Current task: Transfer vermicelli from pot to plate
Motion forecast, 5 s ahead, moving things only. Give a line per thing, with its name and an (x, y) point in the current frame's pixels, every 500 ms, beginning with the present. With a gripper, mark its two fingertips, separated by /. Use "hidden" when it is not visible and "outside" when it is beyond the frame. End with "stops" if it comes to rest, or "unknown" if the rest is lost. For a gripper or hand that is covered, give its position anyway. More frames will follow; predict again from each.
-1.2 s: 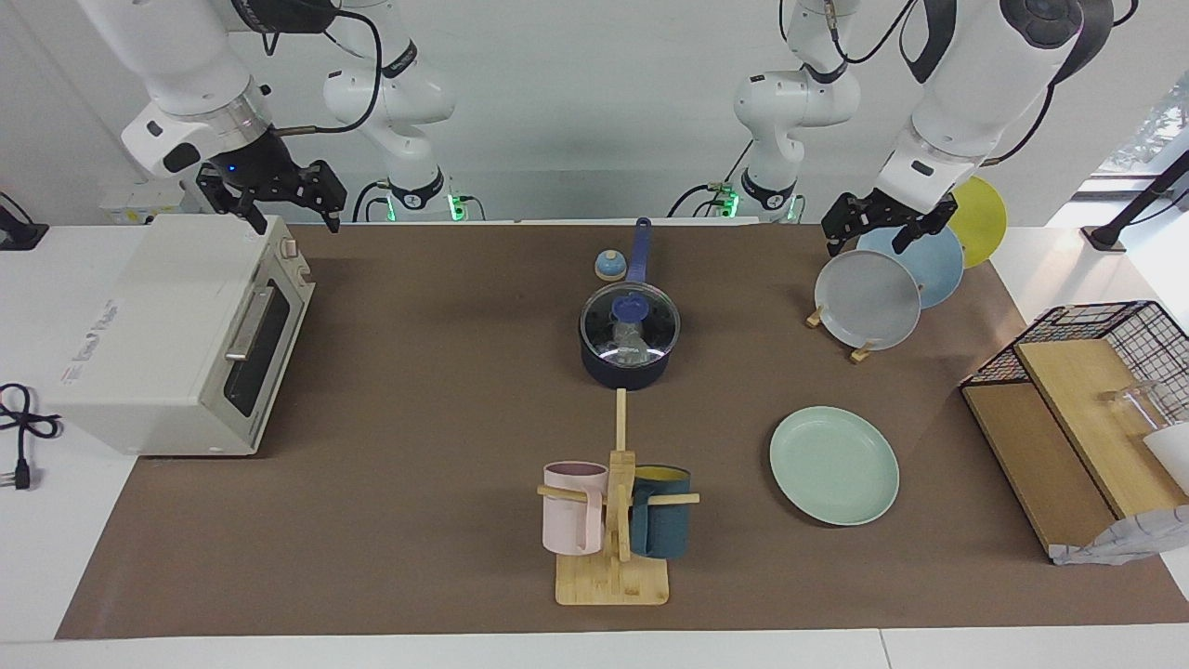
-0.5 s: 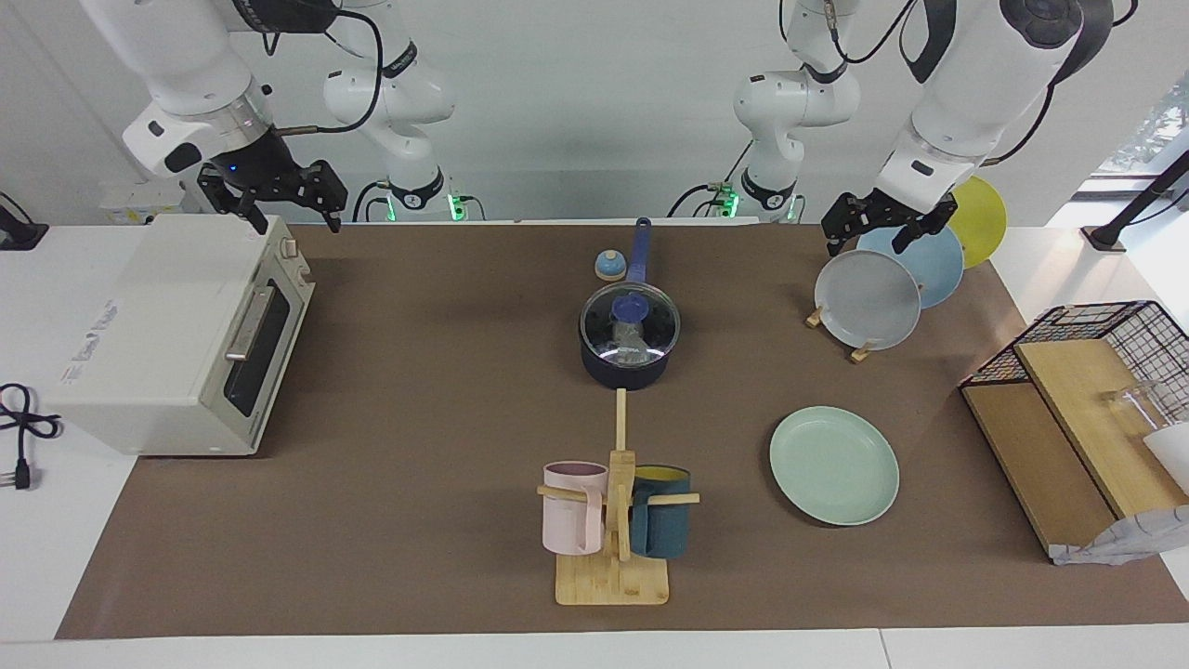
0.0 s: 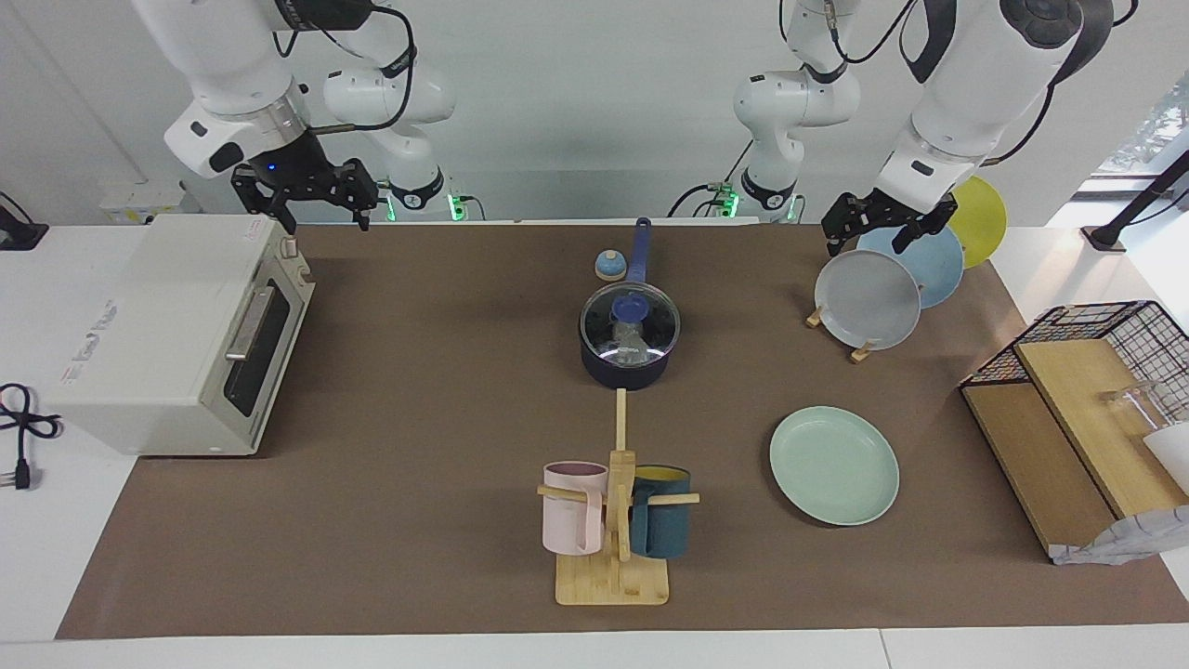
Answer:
glass lid with blue knob: (630, 325) (630, 325) (630, 325) (630, 325) (630, 325) (630, 325) (628, 326) (603, 335) (515, 371) (428, 408) (398, 420)
robot's left gripper: (836, 252)/(897, 249) (836, 252)/(897, 249) (836, 252)/(897, 249) (836, 252)/(897, 249) (836, 252)/(897, 249) (836, 252)/(897, 249) (837, 252)/(897, 249) (838, 252)/(898, 249) (789, 256)/(849, 255) (629, 291)/(681, 293) (603, 323)/(652, 324)
robot's right gripper: (291, 230)/(358, 227) (382, 236)/(449, 234) (539, 272)/(598, 274) (604, 292)/(657, 293) (602, 301)/(652, 302) (610, 308)/(650, 307) (613, 309)/(647, 309) (592, 307)/(629, 308) (469, 362)/(510, 357) (365, 408)/(405, 401) (375, 404)/(412, 397)

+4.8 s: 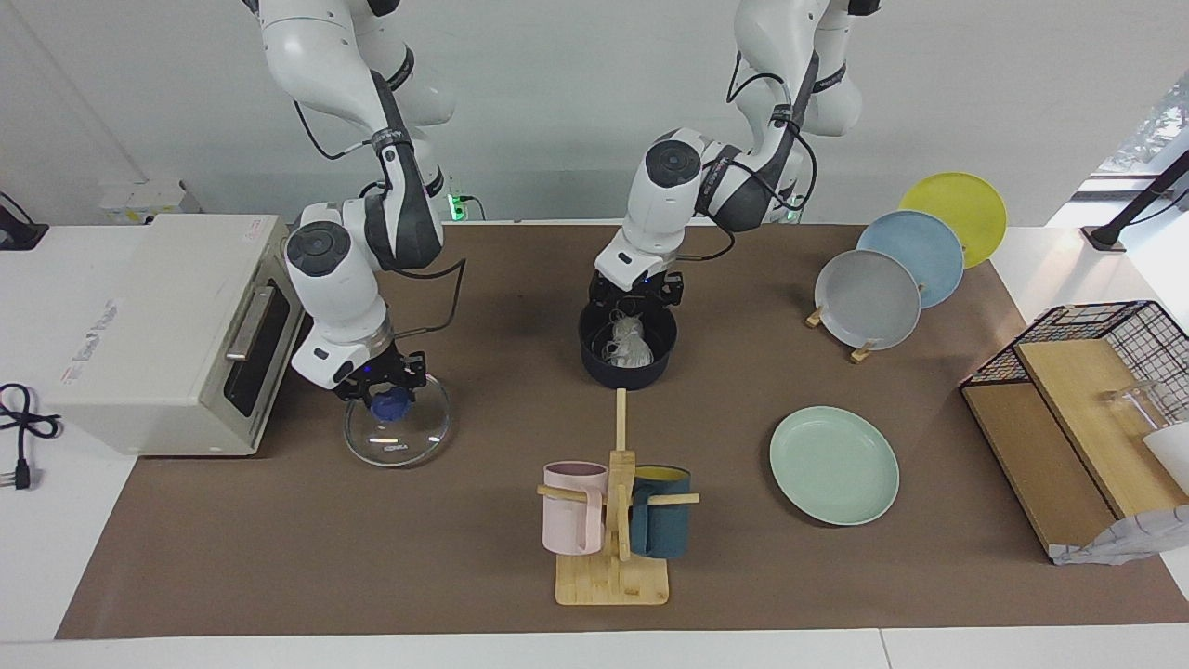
white vermicelli bundle: (630, 344) (630, 344) (630, 344) (629, 345) (635, 342) (688, 331) (775, 348) (802, 400) (828, 452) (838, 474) (838, 474)
robot's left gripper: (602, 317)/(651, 318) (600, 329)/(648, 330) (597, 333)/(643, 334) (609, 340)/(630, 340) (624, 337)/(632, 337) (669, 297)/(677, 296) (806, 316)/(814, 315) (854, 402)/(862, 402) (841, 447)/(849, 447) (830, 438)/(867, 441) (858, 322)/(919, 324)
robot's right gripper: (373, 406)/(411, 399) (377, 403)/(414, 396) (368, 400)/(419, 391) (324, 344)/(387, 337) (294, 240)/(364, 237) (289, 225)/(359, 223) (268, 227)/(337, 226) stops

